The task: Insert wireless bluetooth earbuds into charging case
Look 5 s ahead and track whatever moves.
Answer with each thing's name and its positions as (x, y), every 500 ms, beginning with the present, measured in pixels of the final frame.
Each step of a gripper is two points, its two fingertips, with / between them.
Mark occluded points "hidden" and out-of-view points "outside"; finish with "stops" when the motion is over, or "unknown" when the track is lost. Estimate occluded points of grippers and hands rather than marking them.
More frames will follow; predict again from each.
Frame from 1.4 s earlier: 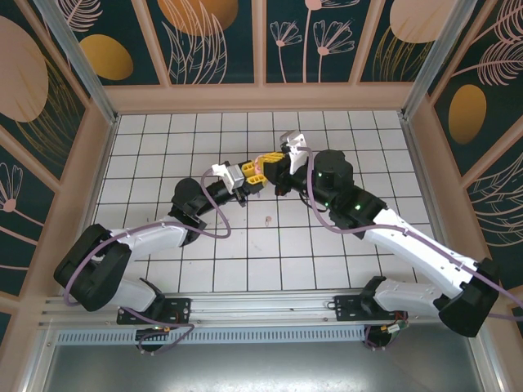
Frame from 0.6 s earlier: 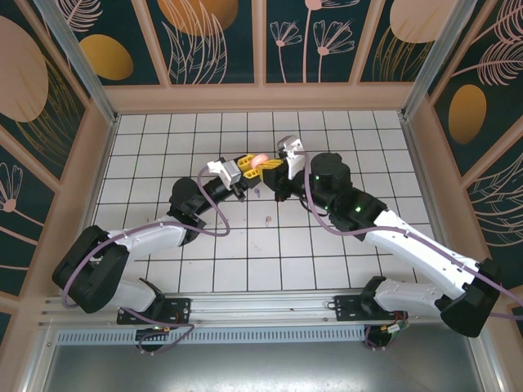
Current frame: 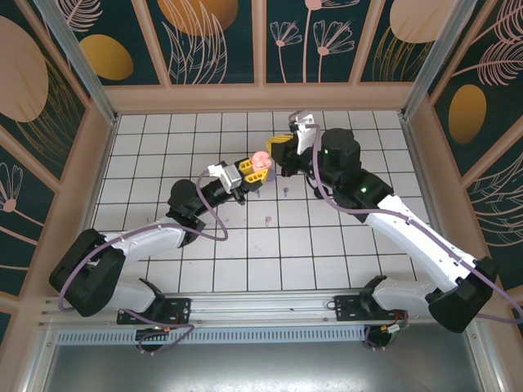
pink charging case: (261, 161) (260, 160) (259, 159) (257, 157) (248, 152) (240, 147) stops
robot's left gripper: (263, 162)/(267, 167) (263, 161)/(266, 167) (263, 160)/(267, 166) (258, 154)/(263, 159) (244, 149)/(249, 152) stops
robot's right gripper: (269, 141)/(270, 140) (265, 154)/(267, 153) (261, 162)/(262, 161) (269, 159)/(271, 158) (288, 208)/(289, 207) (289, 237)/(291, 237) (287, 241)/(291, 241) (285, 242)/(292, 241) (286, 242)/(293, 241) (287, 242)/(291, 241) (286, 235)/(288, 235)

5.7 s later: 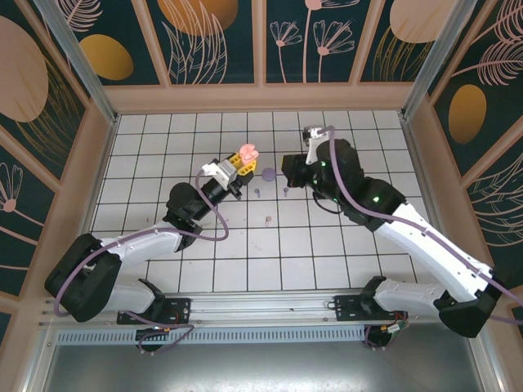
pink charging case: (248, 154) (262, 159) (268, 162) (268, 162) (269, 163) (269, 163) (269, 161) (264, 155) (247, 151) (220, 149) (211, 149)
pink earbud: hidden (270, 160) (269, 162) (268, 165) (267, 166) (267, 166) (267, 163) (262, 156) (246, 152) (220, 151) (210, 151)
robot's left gripper: (250, 155)/(255, 159) (267, 163)/(270, 169) (272, 162)/(275, 168) (272, 163)/(275, 169) (274, 164)/(276, 171) (274, 165)/(276, 171) (274, 163)/(276, 170) (269, 153)/(272, 159) (250, 152)/(254, 157) (220, 148)/(225, 151) (213, 150)/(219, 153)
robot's right gripper: (283, 158)/(285, 157) (277, 144)/(279, 142) (271, 156)/(273, 154) (270, 163)/(272, 161) (271, 161)/(273, 159) (270, 160)/(272, 159) (268, 164)/(270, 161) (266, 157)/(282, 144) (285, 149)/(303, 145) (272, 198)/(288, 201) (259, 211)/(272, 213)

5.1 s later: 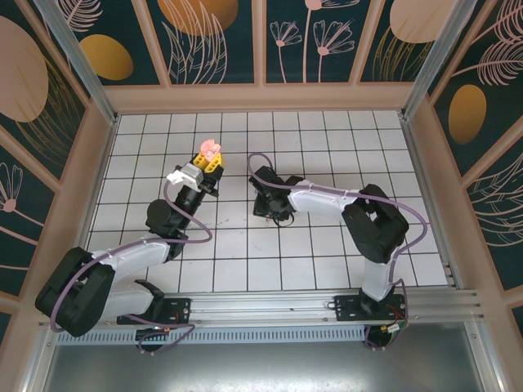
pink charging case: (210, 149) (210, 149) (209, 149) (212, 150) (218, 151) (232, 150) (244, 149) stops
pink earbud: (208, 151) (208, 151) (208, 151) (210, 152) (216, 152) (230, 151) (243, 150) (245, 151) (245, 151) (245, 151) hidden
pink earbud: (268, 220) hidden hidden hidden hidden hidden hidden hidden (250, 153) (249, 154) hidden
robot's left gripper: (213, 150)/(218, 153) (212, 150)/(218, 153) (212, 149)/(217, 152) (212, 150)/(218, 153) (220, 152)/(225, 156) (235, 153)/(239, 159) (248, 150)/(252, 156) stops
robot's right gripper: (259, 211)/(271, 213) (259, 217)/(270, 218) (261, 218)/(270, 219) (264, 218)/(269, 218) (263, 190)/(267, 190) (270, 134)/(275, 134) (263, 129)/(268, 126) (256, 139)/(261, 136) (252, 142)/(256, 140) (252, 142)/(256, 140) (248, 146)/(252, 143)

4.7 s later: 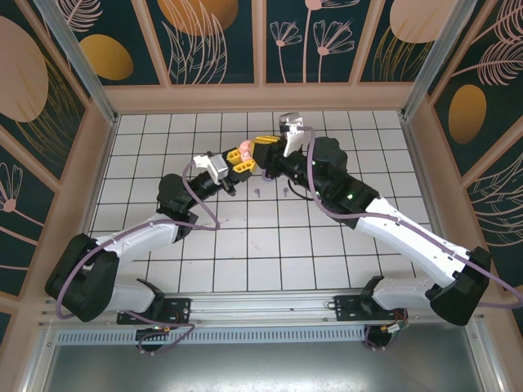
pink charging case: (247, 149) (248, 149) (252, 151) (256, 159) (257, 161) (248, 159) (234, 174) (232, 190) (232, 194) stops
robot's left gripper: (252, 151)/(256, 157) (252, 151)/(256, 157) (254, 152)/(258, 158) (258, 158)/(262, 164) (262, 161)/(265, 167) (245, 158)/(249, 160) (238, 179)/(241, 178) (232, 196)/(235, 194) (221, 196)/(228, 191) (202, 172)/(210, 167) (195, 148)/(205, 144)
robot's right gripper: (251, 142)/(255, 140) (245, 149)/(256, 142) (260, 132)/(277, 125) (249, 120)/(251, 119) (268, 147)/(270, 147) (306, 175)/(315, 177) (304, 186)/(317, 190) (303, 180)/(316, 184) (302, 173)/(316, 177) (287, 170)/(304, 173) (266, 165)/(285, 166)

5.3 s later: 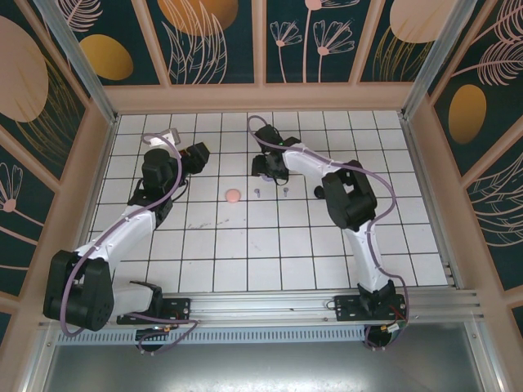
purple charging case: (269, 174) (269, 174) (268, 175) hidden hidden (281, 176) (279, 177) (278, 177) (277, 177) (277, 173) (272, 167)
robot's left gripper: (194, 146)/(204, 142) (193, 143)/(204, 139) (195, 145)/(205, 141) (209, 162)/(217, 161) (246, 174)/(251, 175) (267, 181)/(271, 183) (274, 178)/(278, 179) (277, 175)/(280, 176) (277, 175)/(279, 176) (276, 175)/(278, 175) (270, 167)/(272, 169)
robot's right gripper: (258, 172)/(276, 173) (258, 173)/(274, 174) (261, 173)/(270, 173) (268, 163)/(278, 165) (282, 167)/(290, 173) (280, 165)/(286, 172) (276, 167)/(282, 175) (273, 169)/(279, 176) (274, 168)/(280, 176) (276, 153)/(289, 170) (307, 159)/(322, 168)

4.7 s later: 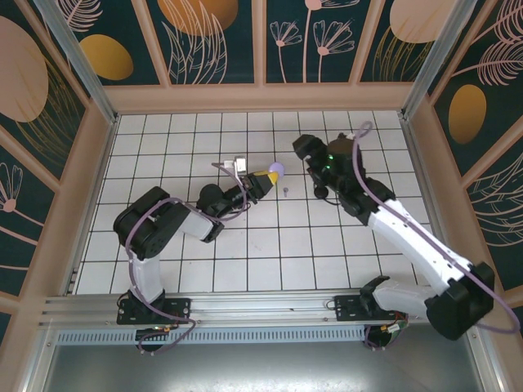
purple charging case: (276, 170) (273, 170) (277, 176) (277, 176) (276, 176) (277, 177) (276, 177) (275, 174) (280, 165) (284, 156) (280, 162)
robot's left gripper: (275, 172)/(277, 173) (274, 168)/(275, 170) (277, 177)/(278, 180) (275, 177)/(276, 180) (275, 177)/(275, 179) (275, 179)/(276, 181) (275, 179)/(276, 181) (274, 176)/(275, 179) (274, 170)/(276, 176) (266, 147)/(271, 159) (270, 164)/(273, 175)
robot's right gripper: (295, 143)/(307, 159) (297, 168)/(312, 168) (280, 182)/(291, 175) (283, 177)/(293, 172) (292, 177)/(301, 172) (286, 180)/(292, 175) (282, 177)/(287, 174) (278, 174)/(280, 173) (281, 169)/(281, 169) (293, 151)/(293, 150) (292, 155)/(292, 155)

